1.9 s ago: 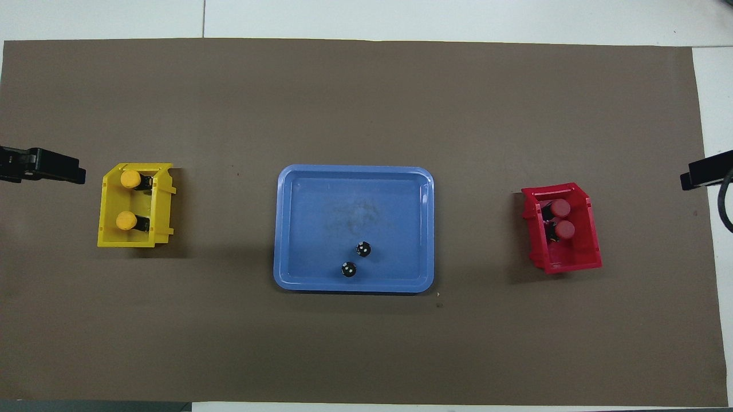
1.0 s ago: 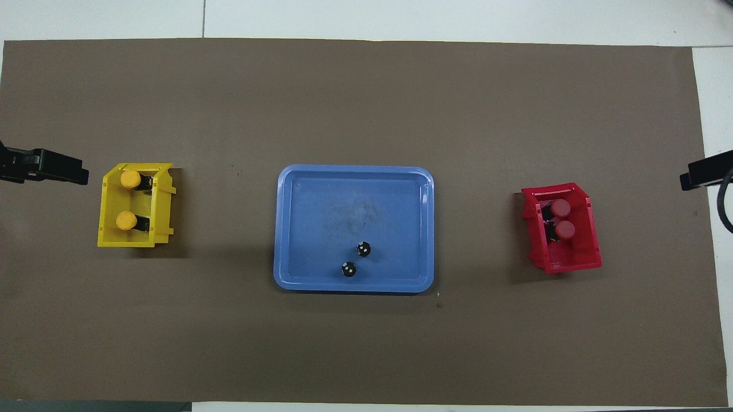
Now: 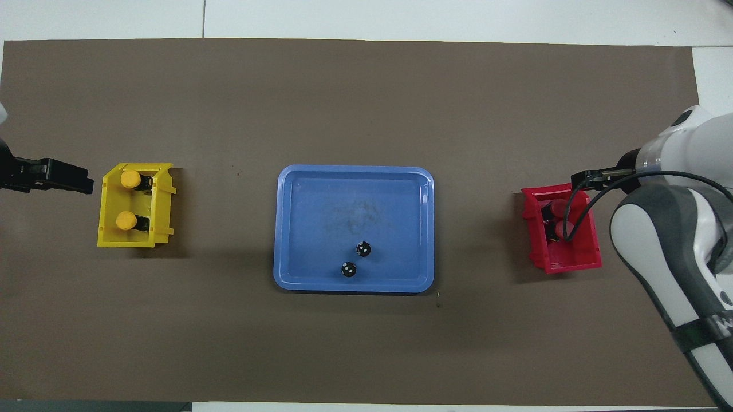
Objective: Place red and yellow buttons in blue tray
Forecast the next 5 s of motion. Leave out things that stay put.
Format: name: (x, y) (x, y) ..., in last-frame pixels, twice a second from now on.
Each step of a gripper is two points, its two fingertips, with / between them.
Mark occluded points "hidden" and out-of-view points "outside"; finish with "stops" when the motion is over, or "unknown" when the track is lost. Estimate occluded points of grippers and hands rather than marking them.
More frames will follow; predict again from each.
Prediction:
red push button: (557, 209) (557, 209) (557, 209) (557, 209) (528, 188) (443, 183) hidden (369, 213) stops
yellow push button: (135, 181) (135, 181) (135, 181) (135, 181) (135, 181) (135, 181) (135, 181) (135, 181) (129, 178) (177, 172) (290, 194)
robot's left gripper: (85, 185)/(26, 185) (83, 191)/(25, 191) (84, 191)/(27, 191) (83, 188)/(25, 188) (111, 173)/(67, 174) (143, 167)/(113, 168) (143, 170)/(114, 171) (141, 172)/(112, 173) (140, 173)/(121, 174) (145, 150)/(123, 152) (302, 186)/(282, 186)
robot's right gripper: (609, 182)/(575, 184) (585, 197)/(555, 199) (581, 202)/(552, 204) (567, 205)/(549, 207) (575, 180)/(555, 182) (424, 192)/(404, 189) (386, 208)/(368, 205) (392, 206)/(365, 202) (506, 163)/(467, 162) (592, 202)/(554, 205) (593, 214)/(562, 218)

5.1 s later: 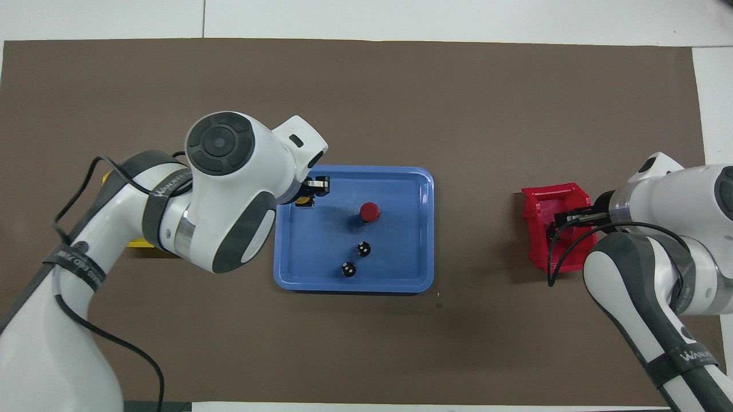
red push button: (561, 230) (561, 230) (561, 230) (563, 205) (420, 199) hidden (407, 211) stops
yellow push button: (306, 198) (332, 209) stops
yellow push button: hidden (132, 221) hidden (132, 221) (132, 221) (132, 221) (132, 221) (132, 221) (152, 193) (226, 189) (295, 200)
robot's left gripper: (311, 190)/(292, 190) (339, 199)/(320, 200) (319, 191)/(272, 194) (148, 166)/(96, 164) (125, 179)/(83, 177) (137, 199)/(103, 197) (142, 212)/(110, 210) (133, 214)/(113, 213) (114, 186)/(93, 186) (262, 180)/(241, 182) (303, 190)/(284, 191)
robot's right gripper: (591, 215)/(561, 219) (581, 220)/(556, 224) (573, 227)/(555, 229) (582, 201)/(561, 204) (435, 197)/(415, 196) (425, 204)/(407, 202) (465, 189)/(421, 185) (630, 169)/(569, 164) outside/(680, 183) stops

